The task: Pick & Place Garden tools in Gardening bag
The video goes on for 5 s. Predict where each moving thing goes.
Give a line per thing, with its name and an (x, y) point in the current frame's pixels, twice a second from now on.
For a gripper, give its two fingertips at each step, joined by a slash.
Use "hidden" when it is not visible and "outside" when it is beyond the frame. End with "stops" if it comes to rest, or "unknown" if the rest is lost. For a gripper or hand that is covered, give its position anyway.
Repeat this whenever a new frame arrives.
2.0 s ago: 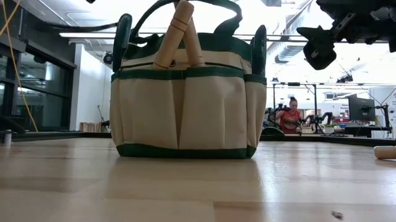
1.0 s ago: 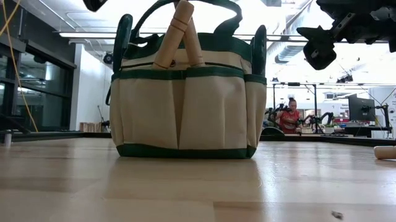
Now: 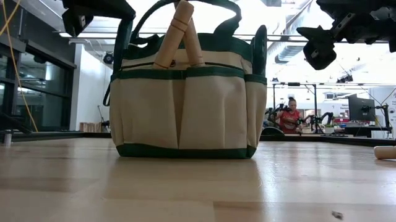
beige and green gardening bag: (189, 96) (189, 96) (189, 96) (189, 96) (189, 96) (189, 96) (189, 96) (189, 96) (189, 97) (177, 98) (159, 100)
robot's left gripper: outside (131, 13)/(131, 13) outside outside outside outside (159, 8)/outside (166, 10)/(162, 4) (162, 10)/(162, 9) (147, 14)/(147, 14) (119, 32)/(119, 32)
robot's right gripper: (316, 4)/(298, 29) (316, 4)/(298, 29) (316, 4)/(298, 29) (316, 4)/(298, 29) (308, 10)/(293, 32) stops

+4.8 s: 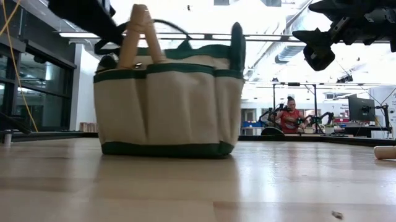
beige and green gardening bag: (168, 99) (145, 101) (133, 99) (132, 97) (132, 96) (132, 96) (132, 96) (130, 95) (123, 91) (83, 80) (83, 82)
robot's left gripper: (129, 27)/(129, 27) (104, 39)/(104, 39) (97, 37)/(96, 36) (100, 12)/(95, 2) outside outside (166, 32)/(162, 24) (170, 45)/(168, 41) (148, 30)/(147, 30) (33, 0)/outside outside
robot's right gripper: (309, 9)/(293, 32) (308, 9)/(293, 32) (308, 10)/(293, 32) (308, 13)/(294, 35) (308, 14)/(294, 37) (309, 17)/(295, 40) (310, 21)/(295, 42) (310, 22)/(295, 43) (310, 22)/(295, 43) (309, 21)/(296, 44) (303, 24)/(293, 48)

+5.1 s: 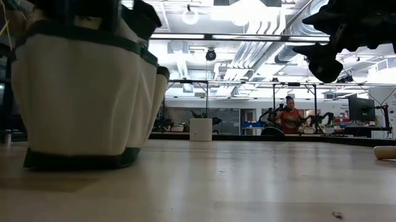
robot's left gripper: outside outside outside outside outside outside outside (64, 11)/outside (58, 39)/(48, 14) (55, 22)/outside (70, 1)/outside
robot's right gripper: (303, 24)/(294, 48) (303, 28)/(295, 53) (304, 36)/(298, 60) (304, 28)/(297, 53) (301, 15)/(298, 36) (360, 64)/(365, 78) outside outside (390, 150)/(395, 147) (395, 155)/outside (387, 155)/(393, 153)

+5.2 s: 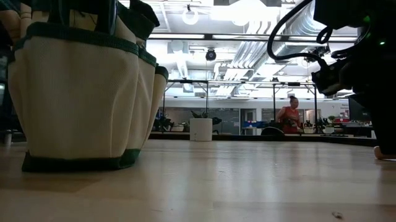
wooden-handled hand rake: (394, 152) (394, 152) (394, 152) (394, 152) (394, 152) (394, 152) (393, 152) (358, 125) (301, 80) (247, 27) (215, 8)
robot's left gripper: (78, 16)/(78, 16) (84, 23)/(84, 23) (73, 17)/(73, 17) (77, 22)/(77, 22) stops
robot's right gripper: (386, 155)/(392, 153) (385, 155)/(392, 154) (381, 154)/(386, 154) (388, 155)/(389, 153) (389, 157)/(389, 154) outside outside (349, 139)/(348, 140) (278, 83)/(277, 85) outside outside

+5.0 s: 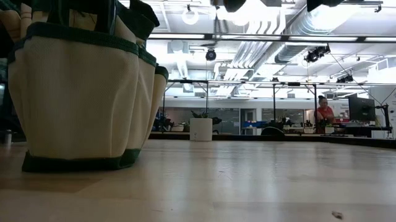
wooden-handled hand rake: (217, 7) (188, 20) (168, 20) (167, 23) (165, 24) (160, 32) (156, 36) (152, 40) (148, 46) (154, 58) (159, 68)
robot's right gripper: outside outside outside outside outside outside outside outside outside outside/(139, 1) outside

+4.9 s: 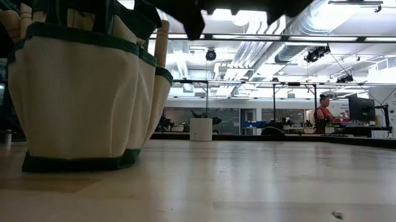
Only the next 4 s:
robot's right gripper: outside outside/(201, 17) (270, 10)/(259, 35) (303, 38)/(292, 61) (318, 47)/(304, 68) (321, 75)/(310, 91) (321, 59)/(310, 78) stops

